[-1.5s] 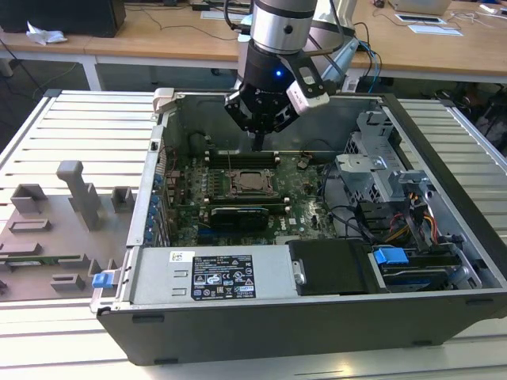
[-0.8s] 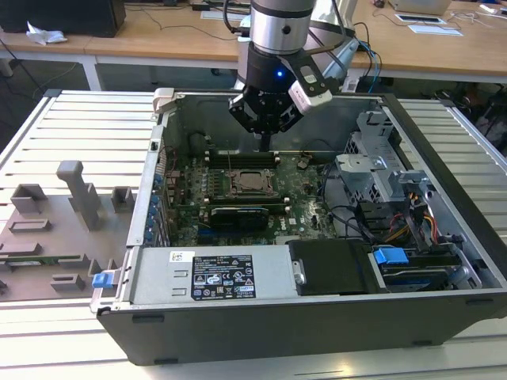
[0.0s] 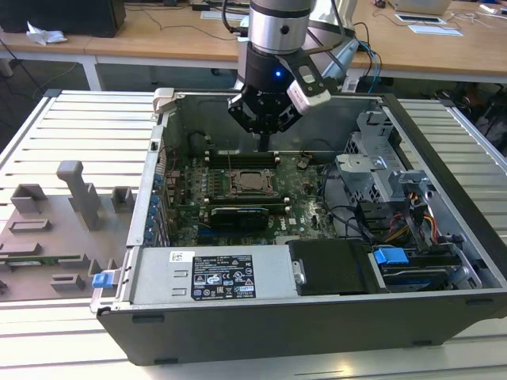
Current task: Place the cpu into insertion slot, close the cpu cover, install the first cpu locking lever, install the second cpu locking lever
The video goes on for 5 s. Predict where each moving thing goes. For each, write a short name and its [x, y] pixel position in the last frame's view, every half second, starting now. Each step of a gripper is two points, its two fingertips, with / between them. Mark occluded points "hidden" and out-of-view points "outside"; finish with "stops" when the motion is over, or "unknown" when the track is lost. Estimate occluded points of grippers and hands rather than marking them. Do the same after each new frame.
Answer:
gripper: [263, 150]/[263, 150] [257, 150]/[257, 150] [249, 150]/[249, 150] [243, 150]/[243, 150] [238, 150]/[237, 150] [233, 150]/[233, 150] [229, 150]/[228, 150] [224, 145]/[223, 145] [223, 141]/[222, 141] [221, 142]/[220, 142] [220, 145]/[220, 145]

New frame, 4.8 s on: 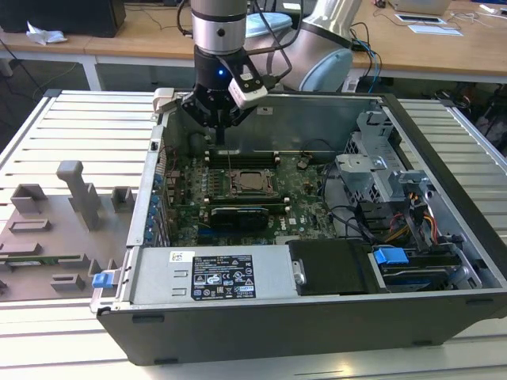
first metal cpu locking lever: [229, 157] [233, 158] [237, 160] [241, 162] [246, 163] [247, 164] [247, 164] [247, 164] [247, 164] stops
gripper: [220, 143]/[220, 143] [220, 146]/[220, 146] [224, 148]/[223, 148] [228, 149]/[228, 149] [230, 153]/[229, 153] [231, 158]/[230, 158] [233, 160]/[232, 160] [236, 161]/[236, 161] [241, 163]/[241, 163] [246, 165]/[246, 165] [251, 167]/[251, 167]

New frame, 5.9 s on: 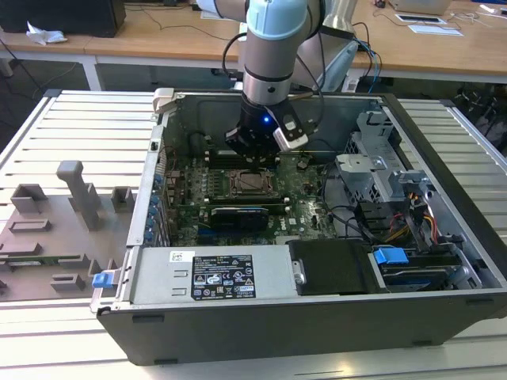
gripper: [255, 170]/[255, 170] [255, 170]/[255, 170] [255, 170]/[255, 170] [255, 171]/[255, 171] [254, 170]/[253, 170] [246, 169]/[245, 169] [244, 167]/[244, 167] [247, 166]/[247, 166] [251, 166]/[251, 166] [254, 164]/[254, 164] [254, 160]/[254, 160]

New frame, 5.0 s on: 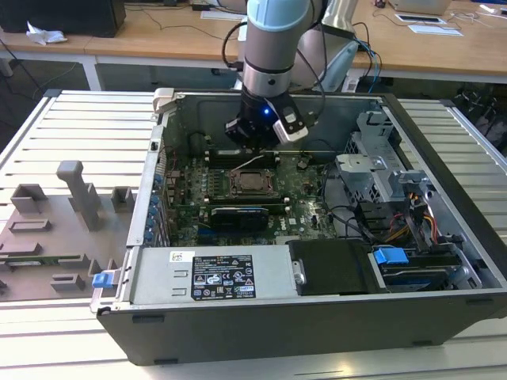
gripper: [254, 160]/[254, 160] [255, 151]/[255, 151] [255, 149]/[255, 149] [250, 154]/[250, 154] [248, 157]/[248, 157] [248, 159]/[247, 159] [249, 161]/[248, 161] [253, 164]/[253, 164] [254, 166]/[254, 166] stops

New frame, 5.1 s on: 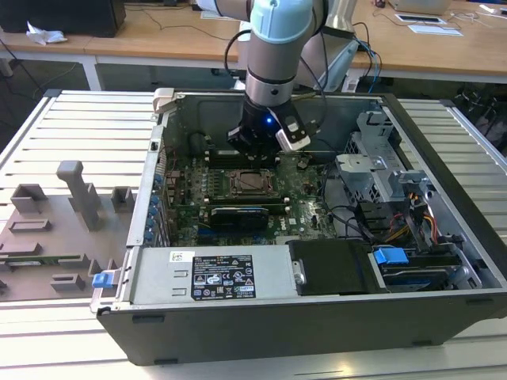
gripper: [256, 168]/[256, 168] [256, 166]/[256, 166] [256, 174]/[256, 174] [255, 179]/[255, 179] [256, 173]/[256, 173] [257, 162]/[257, 162] [258, 158]/[257, 158] [258, 157]/[257, 157] [258, 157]/[257, 157] [258, 157]/[257, 157] [258, 162]/[258, 162]

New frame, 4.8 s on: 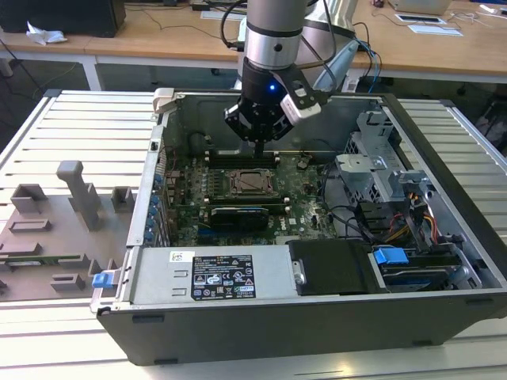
gripper: [258, 157]/[257, 157] [259, 167]/[259, 167] [259, 173]/[259, 173] [258, 173]/[257, 173] [257, 178]/[257, 178] [256, 179]/[256, 179] [255, 184]/[255, 184] [251, 188]/[251, 188] [244, 193]/[244, 193] [237, 197]/[237, 197] [231, 198]/[231, 198]

